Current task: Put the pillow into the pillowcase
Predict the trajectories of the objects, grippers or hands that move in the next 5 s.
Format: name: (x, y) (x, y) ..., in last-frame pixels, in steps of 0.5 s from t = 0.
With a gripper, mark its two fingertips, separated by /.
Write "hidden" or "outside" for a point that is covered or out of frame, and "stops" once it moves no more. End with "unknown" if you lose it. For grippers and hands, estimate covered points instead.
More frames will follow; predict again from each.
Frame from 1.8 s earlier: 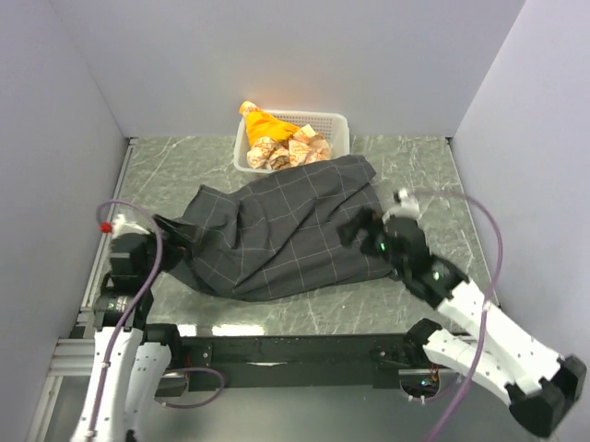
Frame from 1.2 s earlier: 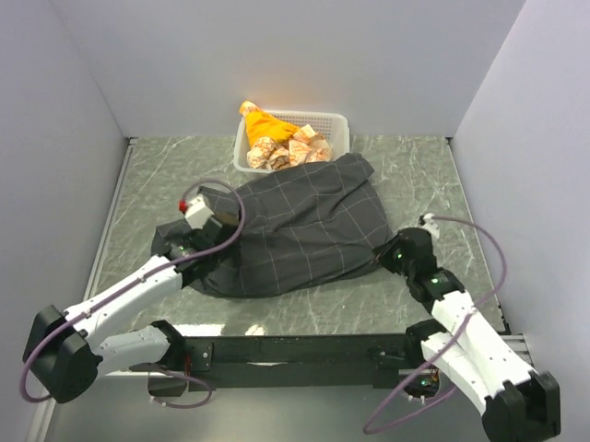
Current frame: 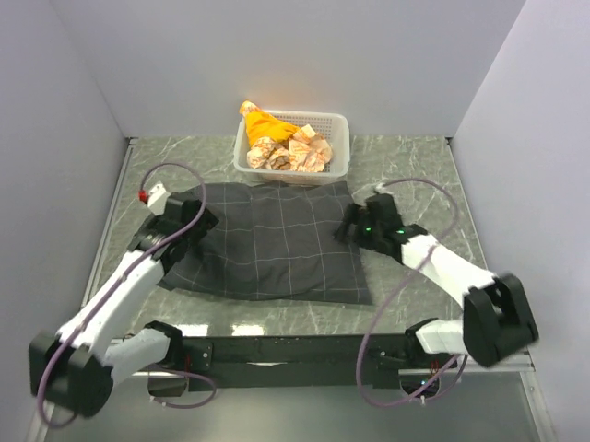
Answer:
dark grey checked pillowcase with pillow: (267, 242) (326, 243) (347, 251) (355, 257) (355, 256) (343, 251) (336, 251) stops
robot's left gripper: (191, 237)/(211, 218) (268, 246)/(269, 246) (274, 250)/(298, 234) (208, 269)/(220, 247) (231, 249)/(231, 249) (200, 184)/(200, 184) (192, 187)/(204, 173) (181, 209)/(192, 195) (175, 220)/(185, 204) (169, 234)/(183, 211) (172, 230)/(188, 210)
robot's right gripper: (337, 235)/(363, 244) (398, 227)/(400, 228) (382, 222)/(404, 233) (265, 280)/(278, 273) (251, 301)/(267, 288) (294, 290)/(294, 290) (299, 325)/(315, 309) (237, 311)/(243, 305) (230, 328)/(238, 319) (219, 312)/(235, 295) (231, 296)/(233, 294)

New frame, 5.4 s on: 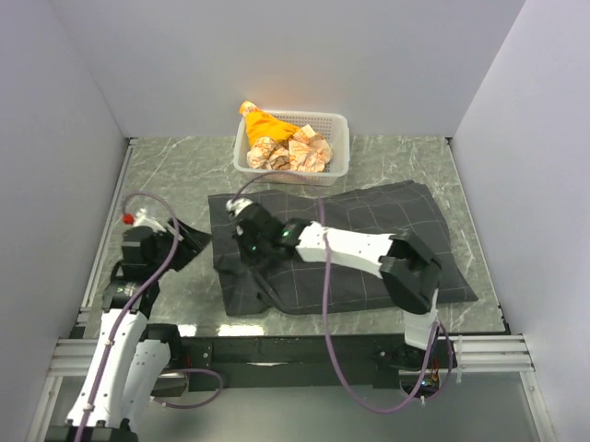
robot's left gripper: (197, 249)/(211, 236) (223, 274)/(233, 266) (233, 274)/(243, 266) (236, 280)/(247, 273) (243, 280)/(250, 276) (246, 282)/(246, 282) (242, 292)/(242, 292) (225, 304)/(225, 304) (208, 305)/(212, 301) (239, 283)/(239, 283) (256, 303)/(256, 303)
robot's right gripper: (243, 262)/(243, 261) (254, 256)/(254, 256) (256, 256)/(256, 256) (256, 256)/(256, 256) (256, 256)/(256, 256) (255, 257)/(257, 256) (245, 261)/(258, 255) (254, 268)/(270, 260) (279, 263)/(297, 259) (288, 255)/(312, 250) (324, 250)/(351, 253)

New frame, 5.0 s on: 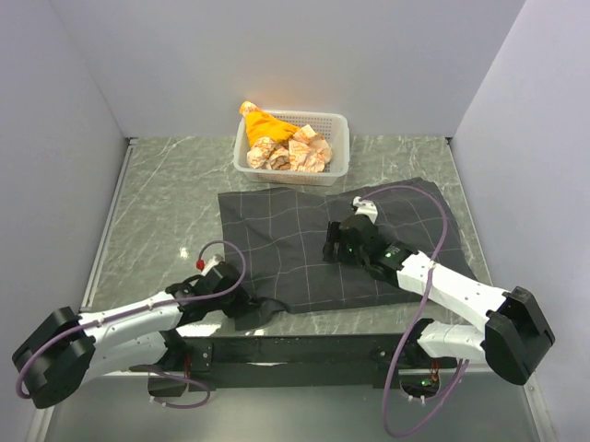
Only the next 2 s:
dark grey checked pillowcase with pillow: (341, 249) (340, 253) (311, 269) stops
robot's left gripper: (257, 303)/(257, 303) (229, 298)/(229, 298) (209, 274)/(233, 256) (230, 237)/(260, 227) (227, 242)/(257, 232)
robot's right gripper: (324, 250)/(351, 253) (315, 260)/(340, 265) (287, 276)/(315, 277) (328, 232)/(357, 238) (329, 236)/(358, 240)

